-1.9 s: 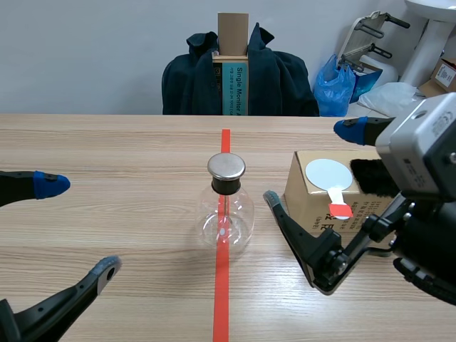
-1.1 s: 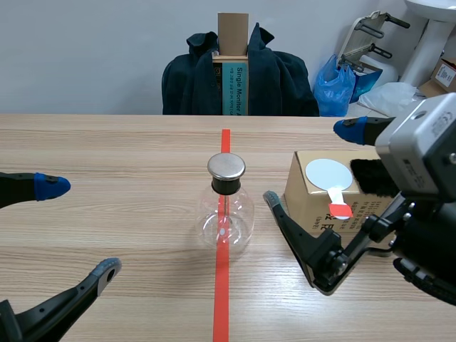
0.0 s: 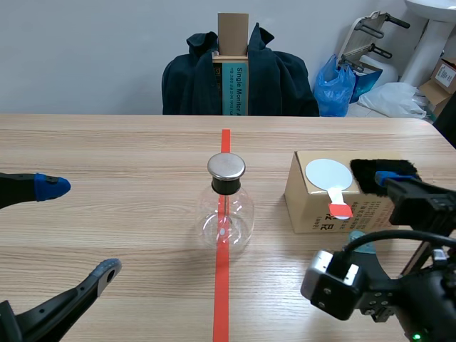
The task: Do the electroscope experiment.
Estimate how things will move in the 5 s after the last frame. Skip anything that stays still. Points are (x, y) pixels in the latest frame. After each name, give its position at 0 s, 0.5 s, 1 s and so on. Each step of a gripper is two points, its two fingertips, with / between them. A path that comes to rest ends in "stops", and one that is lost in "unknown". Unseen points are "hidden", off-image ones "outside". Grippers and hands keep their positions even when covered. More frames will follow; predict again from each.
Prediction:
white round paddle with red-taped handle: (331, 183) (331, 183) (331, 183) (337, 173) (352, 147) hidden hidden hidden hidden (266, 137) (227, 157)
robot's left gripper: (64, 190)/(112, 256) (64, 190)/(112, 256) (64, 190)/(112, 256) (64, 190)/(112, 256) (65, 193)/(112, 259) (78, 234)/(79, 237) (158, 220)/(158, 220) (174, 220)/(174, 220) stops
robot's right gripper: (353, 231)/(380, 177) (341, 225)/(361, 179) (329, 221)/(346, 175) (336, 200)/(336, 199) (362, 169)/(363, 168) outside outside outside (295, 142)/(295, 141) (281, 157)/(281, 156) (249, 178)/(249, 177)

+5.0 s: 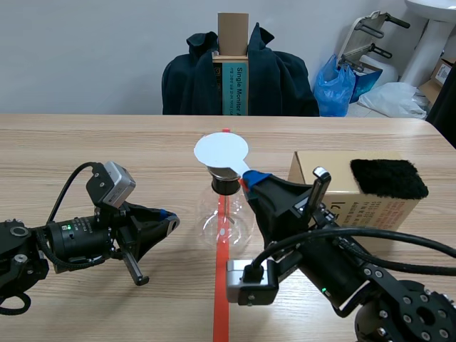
white round paddle with red-taped handle: (227, 157) (227, 157) (270, 148) (286, 144) (233, 160) (237, 157) (290, 128) (374, 71) (452, 12) hidden hidden
robot's left gripper: (175, 220)/(175, 220) (175, 220)/(175, 220) (175, 220)/(175, 220) (175, 219)/(175, 219) (175, 219)/(175, 219) (175, 219)/(175, 219) (175, 219)/(175, 219) (175, 220)/(175, 220) (175, 221)/(175, 221) (99, 226)/(99, 226) (35, 208)/(72, 266)
robot's right gripper: (249, 178)/(249, 177) (248, 179)/(248, 178) (284, 168)/(284, 167) (297, 165)/(297, 164) (251, 183)/(251, 182) (248, 185)/(248, 184) (289, 162)/(290, 161) (405, 62)/(407, 61) outside outside outside

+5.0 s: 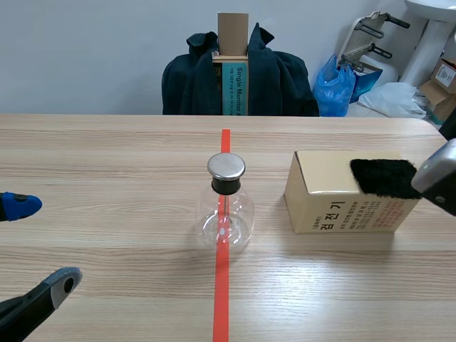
white round paddle with red-taped handle: hidden (415, 141) (401, 189) (401, 188) (384, 186) (410, 183) (418, 182) (416, 182) (403, 182) (395, 182) (437, 136)
robot's right gripper: outside (428, 166)/(429, 165) (412, 217)/(412, 216) (392, 218)/(393, 217) (416, 208)/(417, 207) (412, 203)/(412, 202) (406, 202)/(407, 201) (417, 209)/(418, 208) (418, 212)/(418, 211) (401, 211)/(401, 210) (451, 154)/(452, 153)

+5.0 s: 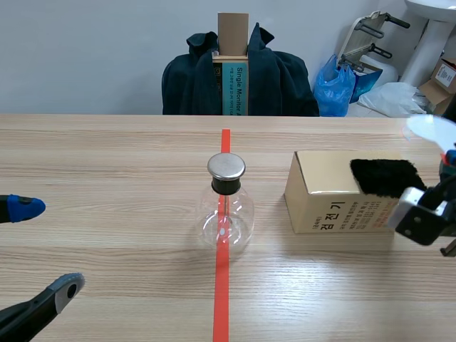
white round paddle with red-taped handle: (437, 136) hidden hidden hidden hidden (286, 133) (273, 142) (248, 152) (249, 148) (257, 141) (279, 139)
robot's left gripper: (39, 211)/(75, 273) (39, 211)/(75, 272) (121, 244)/(121, 244) (179, 226)/(179, 226) stops
robot's right gripper: (451, 154)/(452, 153) outside outside outside (373, 9)/(375, 7) (302, 138)/(302, 137) (286, 163)/(287, 163) (268, 172)/(268, 171) (253, 181)/(254, 180) (263, 172)/(263, 171) (305, 161)/(306, 160)

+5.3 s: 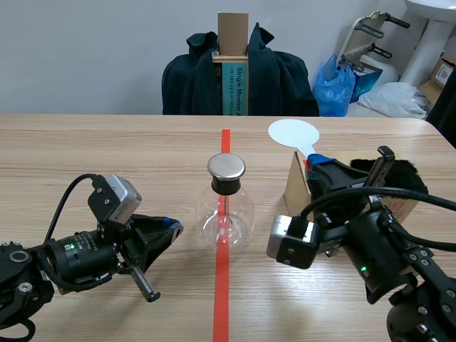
white round paddle with red-taped handle: (298, 140) (252, 153) (252, 156) (254, 158) (266, 153) (277, 148) (247, 160) (244, 161) (244, 161) (246, 160) (256, 157)
robot's right gripper: (311, 160)/(312, 159) (273, 175)/(273, 174) (259, 184)/(260, 183) (283, 173)/(283, 172) (324, 161)/(324, 160) (294, 168)/(294, 167) (268, 181)/(268, 180) (266, 182)/(266, 181) (266, 182)/(266, 181) (266, 182)/(266, 181) (274, 177)/(274, 176)

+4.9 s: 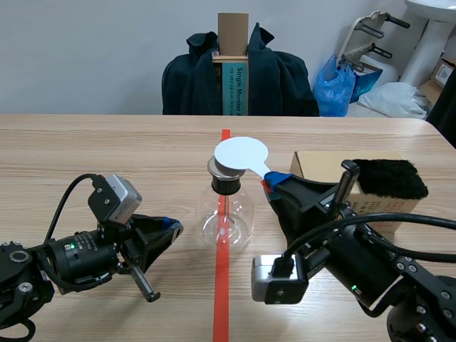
white round paddle with red-taped handle: (247, 160) (291, 145) (294, 144) (279, 149) (264, 154) (263, 154) (297, 144) (271, 152) (258, 155) (275, 149) (286, 145)
robot's right gripper: (270, 180)/(270, 179) (306, 164)/(307, 163) (307, 164)/(307, 163) (268, 180)/(268, 179) (261, 185)/(261, 184) (283, 173)/(283, 172) (318, 161)/(319, 160) (286, 171)/(286, 170) (259, 186)/(259, 185) (264, 183)/(264, 182) (327, 154)/(328, 153)

